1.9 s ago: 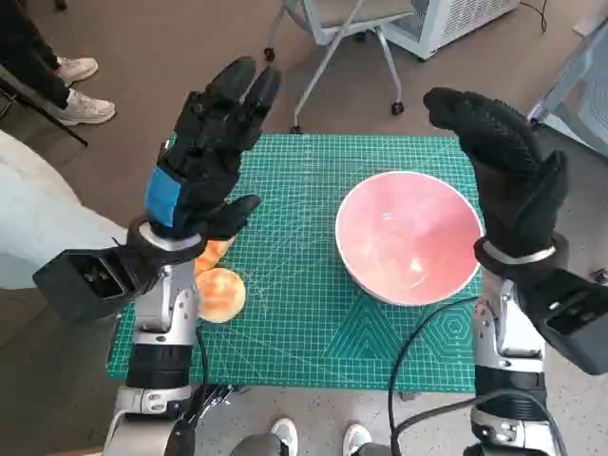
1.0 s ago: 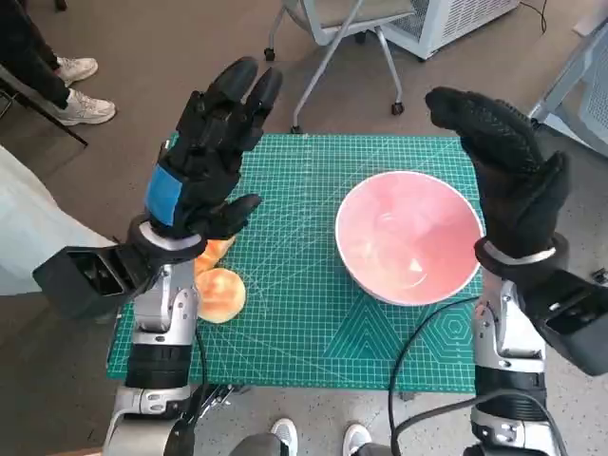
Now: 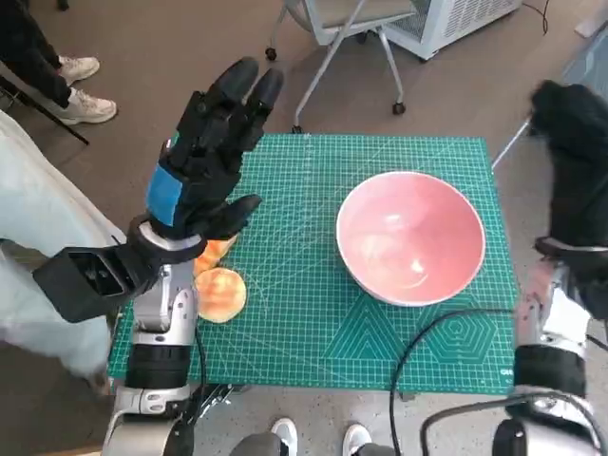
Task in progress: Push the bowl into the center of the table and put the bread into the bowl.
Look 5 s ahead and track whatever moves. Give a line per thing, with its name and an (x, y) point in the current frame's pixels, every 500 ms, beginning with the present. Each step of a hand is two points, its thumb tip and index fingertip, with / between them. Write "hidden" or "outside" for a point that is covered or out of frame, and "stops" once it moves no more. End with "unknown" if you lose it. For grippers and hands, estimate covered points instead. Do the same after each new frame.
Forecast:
pink bowl: (409, 238) (409, 238) (409, 238) (393, 233) (376, 227) (366, 227) (358, 228) stops
hand on the left: (258, 199)/(277, 71) (256, 198)/(273, 71) (248, 195)/(262, 69) (233, 196)/(243, 70) (219, 198)/(224, 71) (212, 201)/(214, 75) (208, 203)/(206, 79) (211, 201)/(209, 81) (226, 198)/(229, 79) (233, 192)/(241, 72) (239, 192)/(249, 69)
hand on the right: (606, 142)/(537, 95) (606, 157)/(559, 129) (585, 173)/(540, 162) (543, 168)/(499, 160) (501, 163)/(458, 158) (490, 155)/(445, 150) (485, 146)/(440, 141) (511, 115)/(456, 101) (549, 107)/(456, 70) (545, 140)/(428, 93) (537, 154)/(418, 108)

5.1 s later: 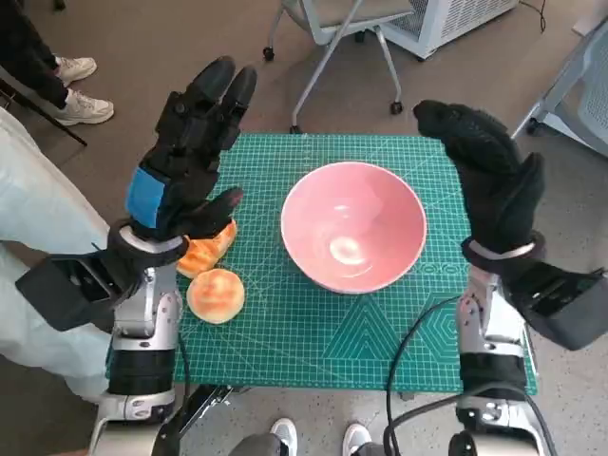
hand on the left: (240, 192)/(251, 68) (210, 201)/(228, 89) (181, 210)/(205, 109) (159, 218)/(189, 128) (167, 224)/(201, 140) (171, 228)/(209, 146) (174, 235)/(215, 159) (179, 245)/(219, 180) (184, 248)/(220, 193) (193, 247)/(224, 198) (203, 249)/(227, 203)

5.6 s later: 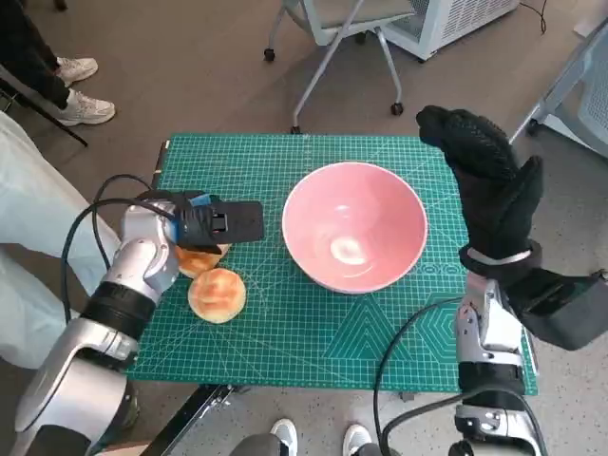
oblong ridged bread: (204, 243) (204, 239) (203, 232) (202, 230) (201, 212) (199, 183) (239, 160) (310, 167) (352, 198) (355, 213) (353, 219)
hand on the left: (217, 252)/(232, 210) (217, 244)/(226, 203) (217, 239)/(226, 198) (215, 237)/(227, 197) (215, 221)/(229, 179) (215, 194)/(232, 149) (237, 174)/(278, 122) (306, 189)/(351, 131) (346, 220)/(395, 171) (351, 234)/(398, 188) (355, 240)/(399, 178)
hand on the right: (537, 158)/(420, 115) (538, 157)/(421, 115) (539, 157)/(423, 115) (540, 158)/(424, 115) (540, 158)/(424, 115) (540, 158)/(423, 115) (540, 158)/(423, 115) (540, 158)/(423, 115) (545, 161)/(428, 118) (552, 167)/(435, 122) (557, 170)/(439, 123)

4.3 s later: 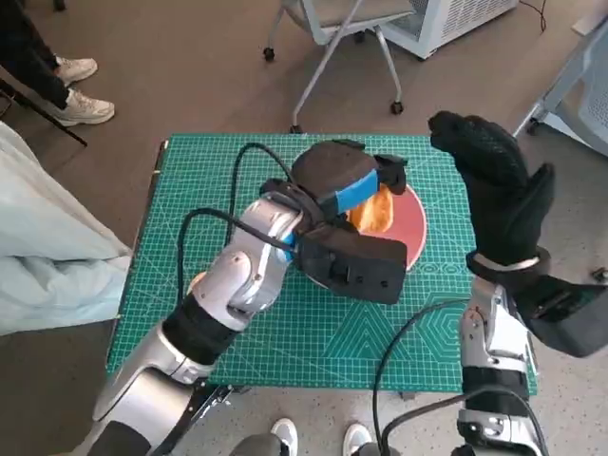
oblong ridged bread: (355, 209) (353, 219) hidden (351, 230) stops
hand on the left: (351, 231)/(400, 187) (351, 238)/(395, 188) (359, 242)/(405, 162) (318, 220)/(387, 141) (222, 222)/(257, 107) (201, 270)/(242, 167) (190, 298)/(242, 209) (193, 311)/(248, 233) (201, 317)/(249, 253) (205, 317)/(245, 271) (201, 313)/(240, 275)

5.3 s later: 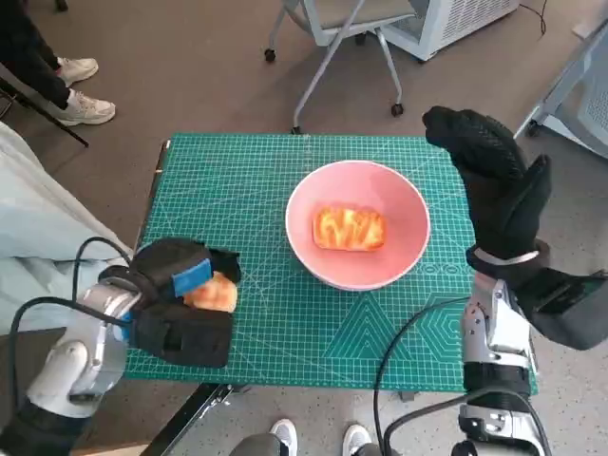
round bread bun: (209, 294) (227, 257) (255, 208) (303, 214) (351, 220) (361, 232) (345, 247) (355, 254) stops
hand on the left: (199, 312)/(237, 276) (213, 279)/(257, 236) (237, 235)/(285, 184) (283, 236)/(336, 191) (329, 237)/(387, 197) (344, 245)/(403, 195) (337, 256)/(394, 188) (339, 203)/(360, 109) (309, 165)/(310, 36) (287, 161)/(290, 23) (293, 170)/(302, 34)
hand on the right: (545, 157)/(426, 116) (545, 155)/(426, 115) (543, 155)/(425, 114) (552, 160)/(431, 118) (560, 165)/(438, 122) (567, 166)/(444, 122) (572, 165)/(448, 120) (580, 161)/(450, 113) (586, 144)/(448, 92) (584, 128)/(441, 77) (582, 124)/(438, 74)

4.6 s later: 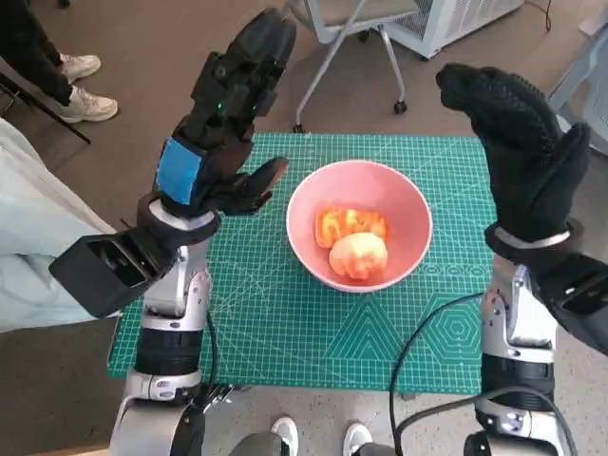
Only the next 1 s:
hand on the left: (286, 162)/(290, 24) (295, 172)/(305, 36) (293, 177)/(304, 42)

